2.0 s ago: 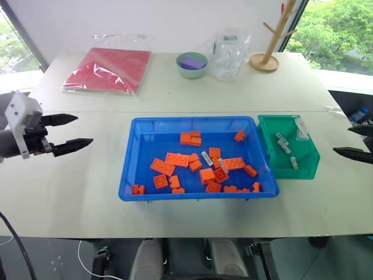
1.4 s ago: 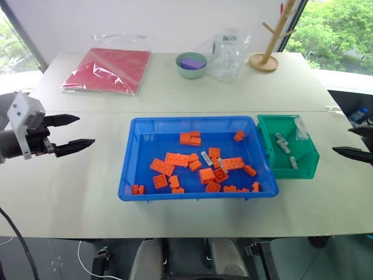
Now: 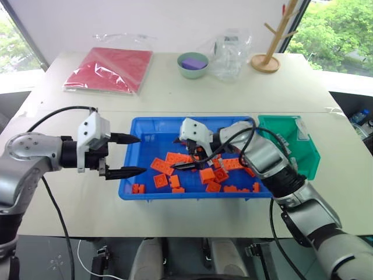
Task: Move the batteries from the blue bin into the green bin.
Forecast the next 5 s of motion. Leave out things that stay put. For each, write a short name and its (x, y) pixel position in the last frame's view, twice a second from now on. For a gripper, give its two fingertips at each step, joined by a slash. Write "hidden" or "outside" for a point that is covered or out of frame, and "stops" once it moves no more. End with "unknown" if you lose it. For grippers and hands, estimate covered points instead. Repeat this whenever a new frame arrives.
long orange brick: (177, 159) (167, 158) (154, 156) (147, 155) stops
grey battery: hidden hidden (184, 160) (183, 160) (182, 159) (198, 153) (277, 128) (279, 157) (279, 157) hidden hidden
left gripper: (141, 141)/(147, 170) (142, 138)/(149, 167) (144, 134)/(150, 163) (146, 132)/(153, 161) (150, 131)/(155, 159) (152, 132)/(157, 160) (156, 133)/(161, 162) (160, 131)/(164, 159) (161, 128)/(166, 157) (157, 129)/(163, 157) (156, 127)/(163, 156)
right gripper: (173, 142)/(170, 167) (168, 145)/(165, 168) (159, 146)/(155, 166) (167, 144)/(163, 162) (182, 148)/(178, 166) (198, 150)/(197, 156) (279, 125)/(273, 130) (283, 114)/(270, 127) (207, 129)/(211, 156) (203, 142)/(210, 165) (205, 145)/(210, 167)

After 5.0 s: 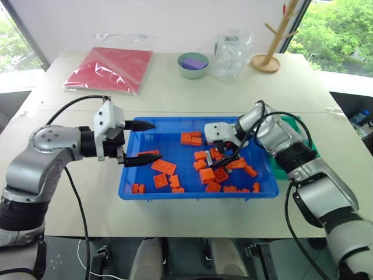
grey battery: hidden hidden (279, 157) (275, 158) (270, 160) hidden hidden hidden hidden hidden hidden
grey battery: (208, 157) (205, 158) (255, 120) (284, 143) (283, 157) stops
long orange brick: (235, 163) (241, 161) (241, 161) (240, 161) (239, 160) (239, 160) (238, 159) (238, 159) (238, 159) (229, 151) (212, 138)
left gripper: (156, 127)/(163, 156) (157, 126)/(164, 156) (163, 124)/(168, 153) (167, 122)/(171, 151) (168, 120)/(172, 150) (165, 124)/(170, 153) (164, 125)/(170, 155) (167, 120)/(172, 150) stops
right gripper: (205, 145)/(210, 167) (204, 149)/(207, 167) (260, 114)/(249, 125) (289, 121)/(273, 135) (273, 114)/(263, 136) (250, 133)/(251, 155) (238, 147)/(241, 162) (237, 142)/(242, 164) (230, 145)/(236, 166) (220, 141)/(224, 159) (207, 132)/(208, 145)

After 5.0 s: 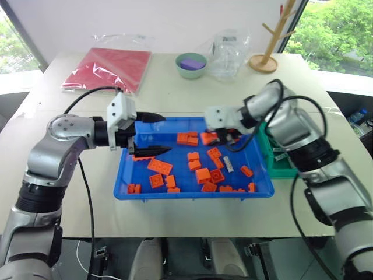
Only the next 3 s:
grey battery: (230, 164) (230, 164) (230, 164) (230, 164) (230, 153) (280, 129) (277, 136)
long orange brick: (212, 138) (187, 146) (174, 153) (168, 156) stops
left gripper: (166, 119)/(172, 148) (167, 119)/(172, 149) (167, 120)/(172, 150) (167, 121)/(173, 150) (167, 118)/(172, 149) (159, 121)/(165, 150) (152, 115)/(159, 142)
right gripper: (207, 132)/(208, 145) (204, 140)/(208, 157) (219, 146)/(225, 168) (225, 150)/(233, 173) (226, 143)/(231, 163) (280, 121)/(272, 137) (302, 122)/(285, 141)

